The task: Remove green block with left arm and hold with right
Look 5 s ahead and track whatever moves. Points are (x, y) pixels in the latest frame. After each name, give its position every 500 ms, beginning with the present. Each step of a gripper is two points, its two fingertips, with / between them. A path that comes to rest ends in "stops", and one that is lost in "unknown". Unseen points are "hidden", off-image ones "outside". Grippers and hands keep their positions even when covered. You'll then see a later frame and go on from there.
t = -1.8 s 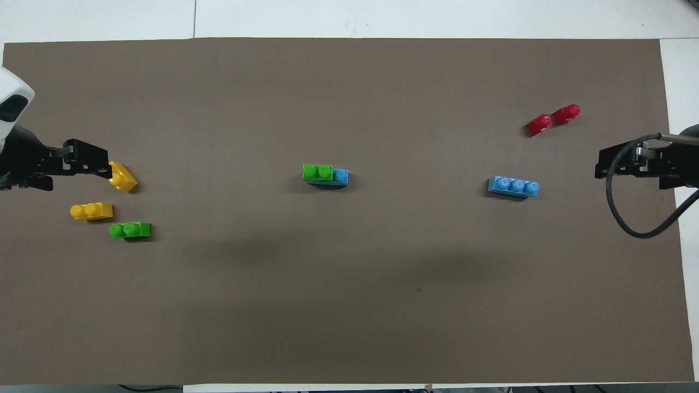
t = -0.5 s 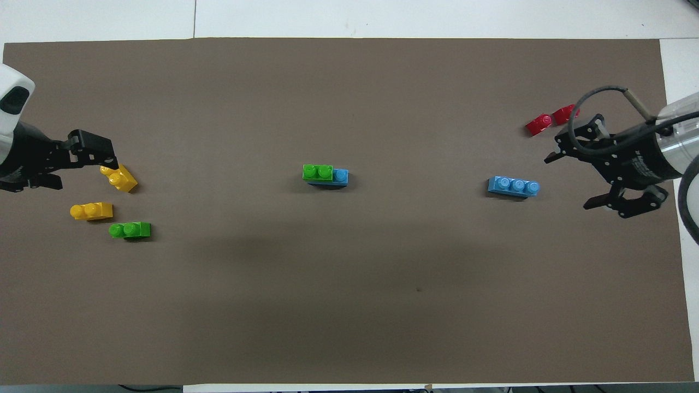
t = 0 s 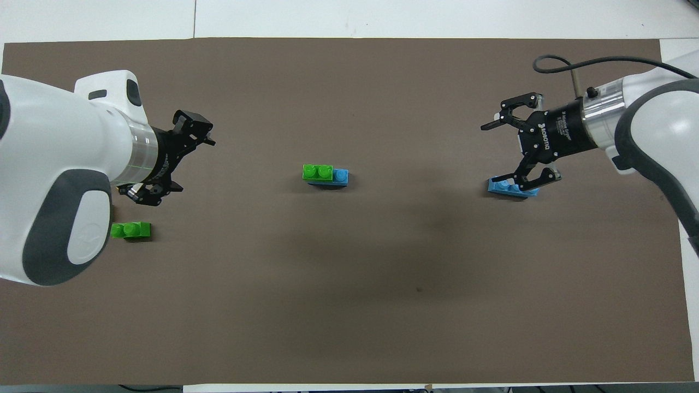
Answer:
robot's left gripper: (207, 141)/(177, 183) (270, 157)/(261, 204) (293, 165)/(293, 210) (303, 163)/(306, 205) (307, 154)/(311, 194) (309, 157)/(313, 197) (309, 159)/(314, 198) (309, 160)/(314, 198) (309, 160)/(315, 198) (311, 163)/(315, 195) (311, 169)/(313, 183)
robot's right gripper: (494, 178)/(484, 131) (425, 179)/(418, 137) (389, 189)/(381, 150) (377, 189)/(372, 151) (355, 188)/(353, 149) (339, 193)/(338, 155) (339, 199)/(338, 162) (340, 197)/(340, 162) (338, 184)/(338, 171) stops

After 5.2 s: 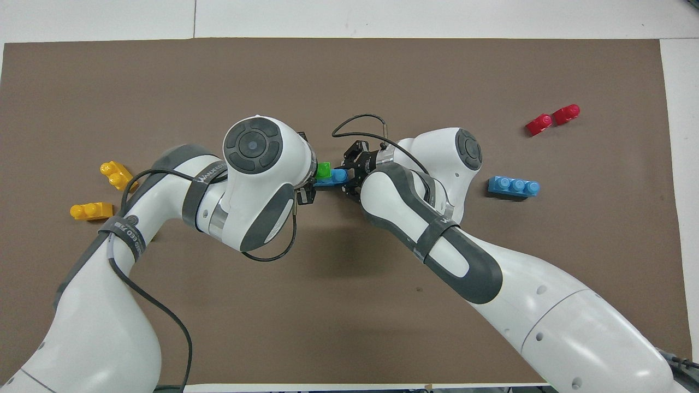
green block: (316, 170) (250, 166) (188, 181) (162, 199) (166, 201) stops
long blue block: (328, 177) (343, 164) (430, 140) (500, 148) (501, 154) (493, 143) (484, 136) stops
robot's left gripper: (309, 164)/(311, 179) (245, 156)/(244, 172) (177, 172)/(170, 186) (159, 187)/(149, 199) (167, 188)/(157, 198) (169, 187)/(159, 196) (178, 181)/(148, 204) (148, 150)/(112, 178) (122, 146)/(72, 165) (106, 172)/(48, 181) (102, 176)/(43, 180)
robot's right gripper: (338, 184)/(338, 170) (350, 174)/(350, 160) (447, 145)/(445, 129) (506, 156)/(502, 141) (508, 160)/(504, 146) (498, 147)/(494, 133) (492, 141)/(489, 128) (492, 137)/(490, 124) (489, 139)/(488, 126) (490, 141)/(488, 126) (493, 149)/(488, 116)

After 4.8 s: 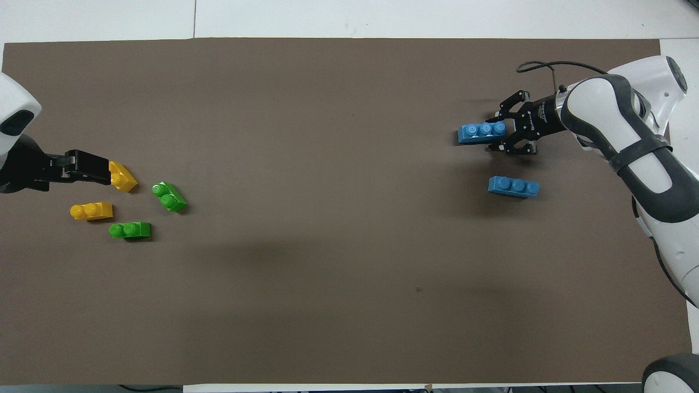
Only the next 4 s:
robot's right gripper: (492, 150)/(487, 118) (501, 143)/(495, 108) (521, 139)/(516, 99) (575, 146)/(559, 98) (626, 153)/(588, 120) (659, 159)/(607, 147) (677, 156)/(620, 149) stops

